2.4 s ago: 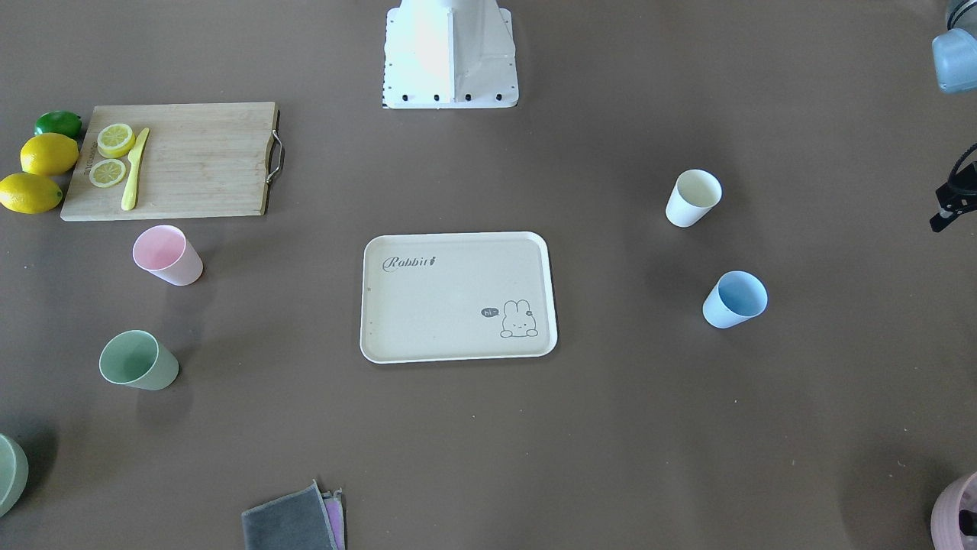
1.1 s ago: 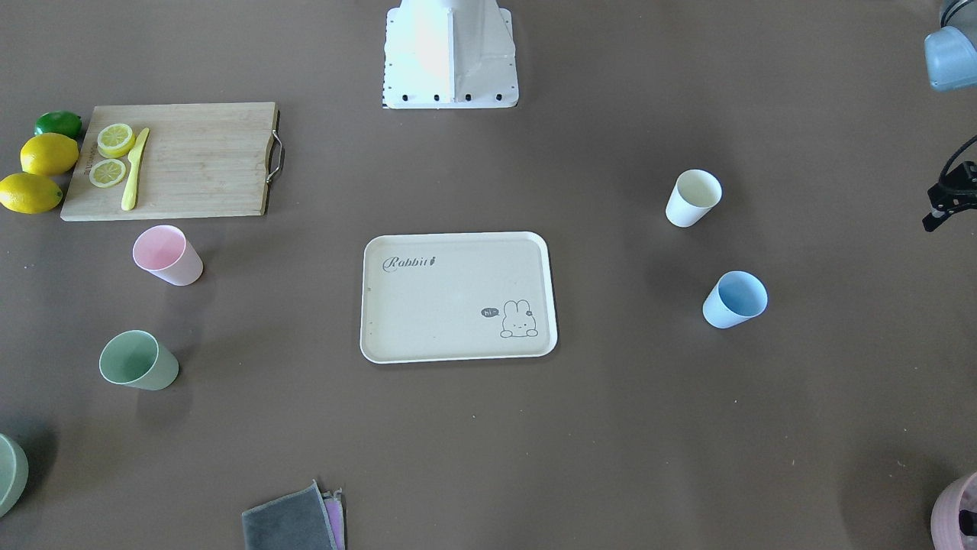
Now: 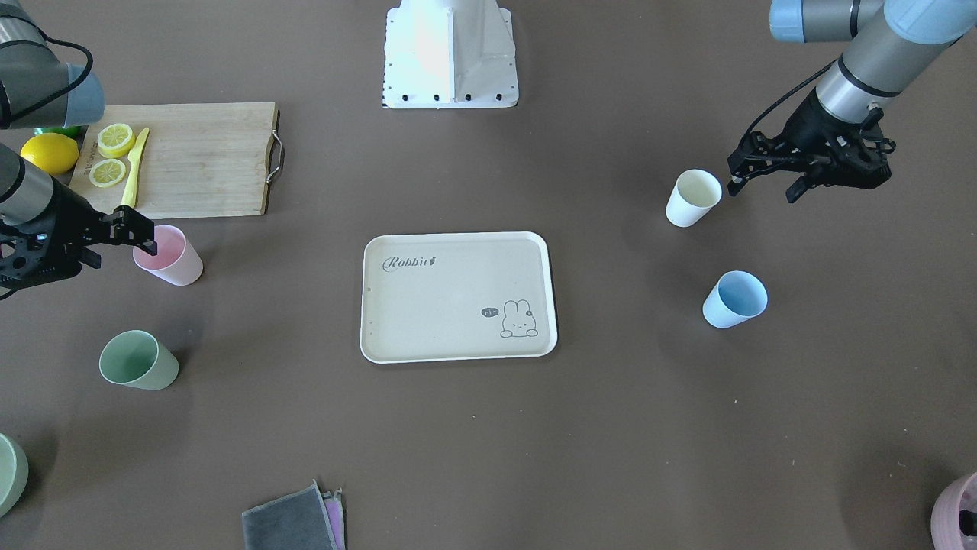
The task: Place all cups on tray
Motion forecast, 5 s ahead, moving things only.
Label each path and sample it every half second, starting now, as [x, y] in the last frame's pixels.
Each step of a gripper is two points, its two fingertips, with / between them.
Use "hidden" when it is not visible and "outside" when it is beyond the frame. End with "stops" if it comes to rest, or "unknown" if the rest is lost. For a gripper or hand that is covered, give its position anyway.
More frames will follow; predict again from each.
pink cup: [168, 255] [176, 253] [184, 252] [225, 253] [301, 259] [354, 260] [382, 259] [381, 262] stops
cream cup: [693, 199] [693, 199] [693, 199] [689, 198] [679, 197] [639, 210] [576, 232] [555, 242] [533, 251] [525, 254] [525, 254]
robot's left gripper: [785, 201]/[731, 194] [749, 191]/[697, 184] [746, 194]/[696, 188] [740, 203]/[706, 198] [716, 201]/[713, 201] [666, 203]/[665, 203] [597, 234]/[596, 234] [560, 248]/[559, 248] [544, 245]/[540, 245] [576, 249]/[526, 248] [611, 266]/[553, 266]
robot's right gripper: [155, 252]/[103, 264] [153, 254]/[116, 263] [150, 253]/[149, 254] [184, 258]/[182, 259] [267, 263]/[266, 263] [342, 261]/[340, 261] [361, 259]/[353, 260] [296, 288]/[242, 298] [127, 362]/[59, 374] [122, 361]/[56, 373] [137, 355]/[91, 365]

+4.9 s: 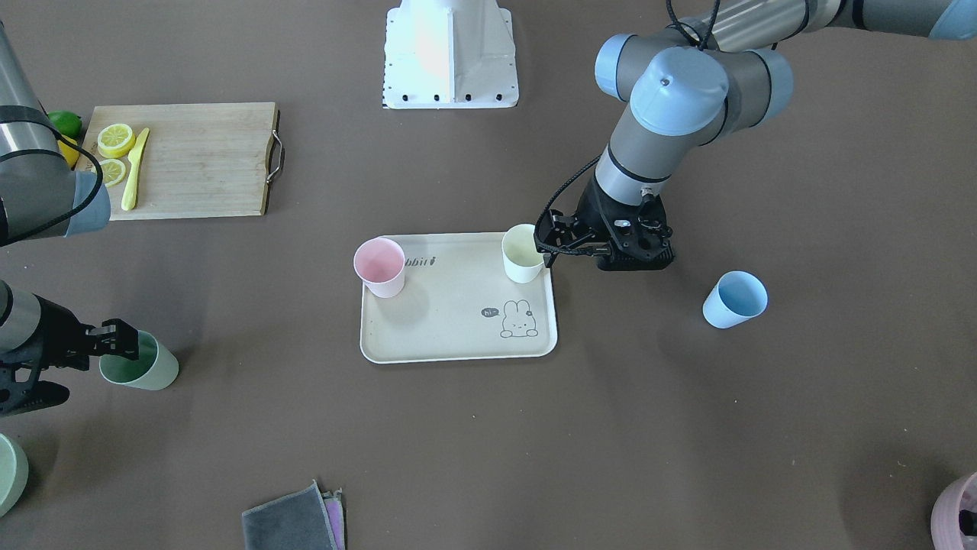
green cup: [139, 361] [148, 358] [233, 344] [294, 330] [345, 317] [383, 307] stops
blue cup: [734, 299] [734, 299] [734, 299] [732, 298] [728, 296] [704, 295] [618, 297] [533, 300] [519, 311] stops
robot's left gripper: [603, 262]/[546, 262] [698, 286]/[636, 282] [811, 293]/[748, 286] [817, 298]/[759, 289] [787, 302]/[743, 295] [738, 290]/[736, 290] [671, 278]/[669, 277] [561, 297]/[559, 297] [551, 309]/[527, 306] [681, 305]/[620, 294] [892, 299]/[825, 282]
robot's right gripper: [139, 353]/[82, 365] [129, 365]/[123, 366] [203, 356]/[201, 357] [328, 321]/[326, 322] [361, 308]/[358, 308] [361, 313]/[311, 323] [284, 336]/[222, 347] [197, 350]/[134, 362] [180, 350]/[116, 360] [102, 359]/[35, 368] outside

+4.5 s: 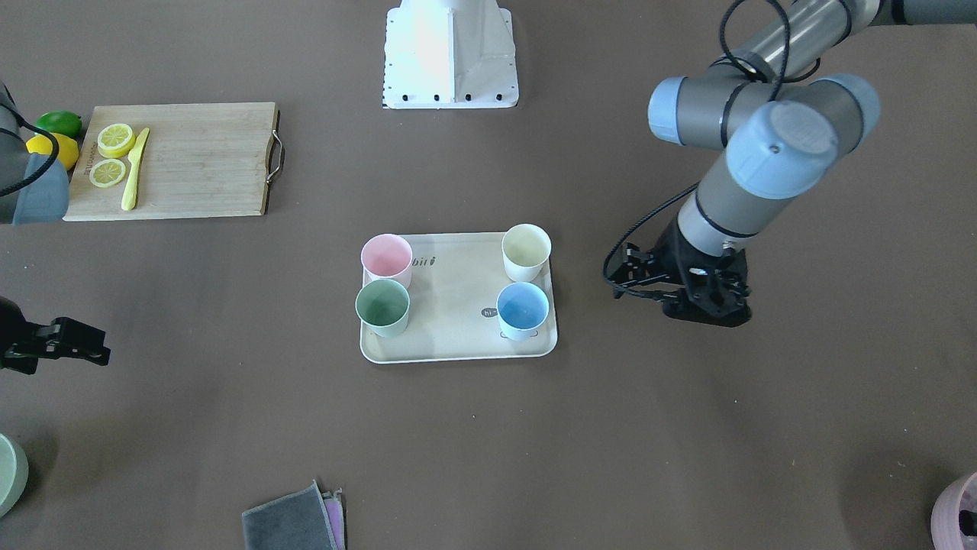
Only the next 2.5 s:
robot's left gripper: [671, 305]/[611, 294] [880, 300]/[814, 284] outside/[921, 237] outside/[929, 215] stops
robot's right gripper: [109, 359]/[43, 367] outside outside outside stops

